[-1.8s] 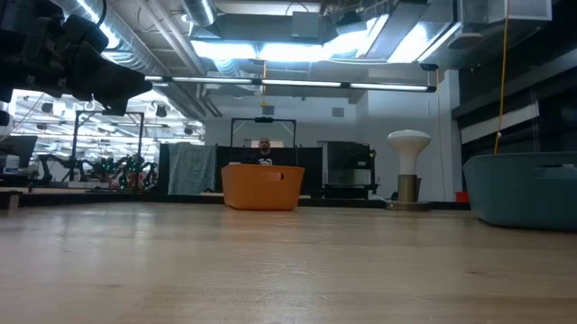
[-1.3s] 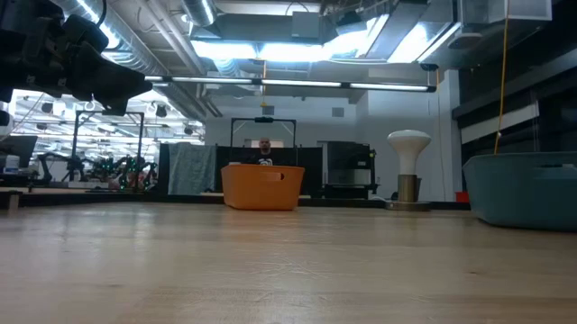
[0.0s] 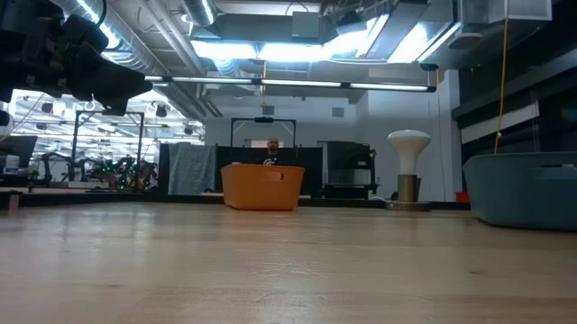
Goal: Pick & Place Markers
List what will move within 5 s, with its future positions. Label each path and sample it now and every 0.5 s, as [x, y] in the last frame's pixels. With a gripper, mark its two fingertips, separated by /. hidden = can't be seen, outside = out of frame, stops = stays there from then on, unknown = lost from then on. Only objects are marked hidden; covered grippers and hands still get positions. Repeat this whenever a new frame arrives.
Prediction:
blue and white marker: hidden hidden hidden hidden hidden hidden hidden [362, 227] [274, 223] [243, 222] [243, 222]
robot's right gripper: outside outside outside outside outside outside [439, 256]/[446, 258] [329, 231]/[333, 232] [235, 219]/[235, 219] [194, 200]/[199, 201] [252, 169]/[266, 171]

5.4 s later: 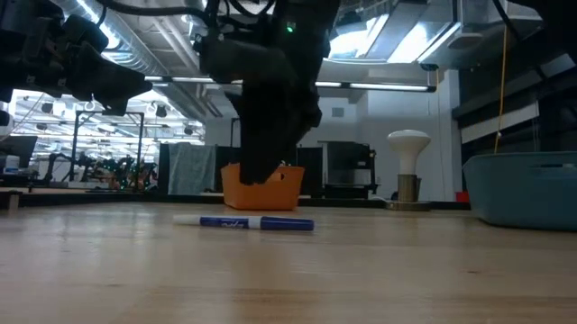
blue and white marker: [243, 222] [243, 222] [225, 222] [213, 222] [206, 222] [202, 218] [212, 197] [201, 156] [176, 137] [171, 133] [171, 138]
robot's left gripper: [150, 85]/[143, 79] [150, 85]/[143, 78] [150, 85]/[143, 78] [150, 83]/[144, 77] [150, 82]/[144, 75] [150, 82]/[143, 74] [131, 72]/[115, 58] [142, 121]/[117, 108] [157, 119]/[134, 111] [165, 127]/[147, 119] [163, 124]/[160, 122]
robot's right gripper: [245, 182]/[258, 180] [248, 245]/[257, 236] [244, 242]/[246, 240] [225, 239]/[228, 238] [219, 235]/[222, 234] [207, 228]/[211, 228] [227, 203]/[231, 202] [202, 159]/[206, 159] [178, 140]/[183, 141] stops

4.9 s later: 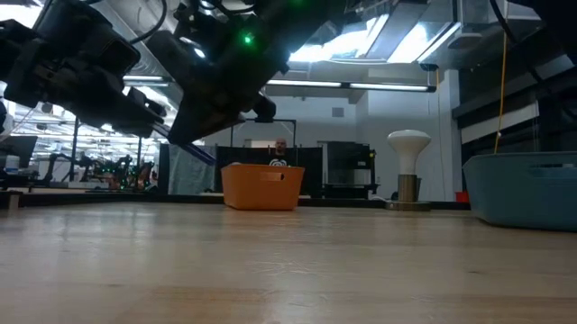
blue and white marker: [171, 136] [168, 146] [136, 147] [64, 99] hidden hidden hidden hidden hidden hidden hidden
robot's left gripper: [163, 121]/[157, 118] [162, 128]/[159, 127] [147, 133]/[143, 132] [62, 69]/[54, 65] outside outside outside outside outside [8, 188]/[8, 188] [152, 158]/[152, 158]
robot's right gripper: [176, 139]/[181, 140] [170, 143]/[178, 144] [180, 160]/[198, 178] [216, 183]/[233, 197] [216, 186]/[233, 196] [217, 188]/[233, 196] [217, 188]/[233, 196] [272, 210]/[279, 210] [291, 205]/[294, 198] [324, 210]/[325, 203] [364, 185]/[364, 180]

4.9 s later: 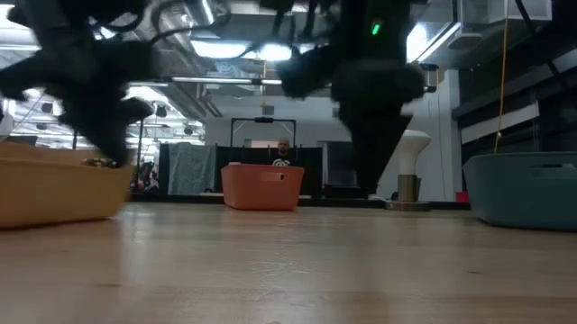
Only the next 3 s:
yellow plastic basket: [43, 184] [90, 184] stops
robot's left gripper: [119, 172]/[119, 172] [235, 78]/[235, 78] outside outside outside outside [148, 12]/[148, 11]
robot's right gripper: [360, 201]/[360, 194] [356, 132]/[358, 131] [345, 126]/[348, 129] [303, 106]/[310, 104] [267, 106]/[266, 122] [418, 21]/[399, 40] [464, 26]/[442, 42]

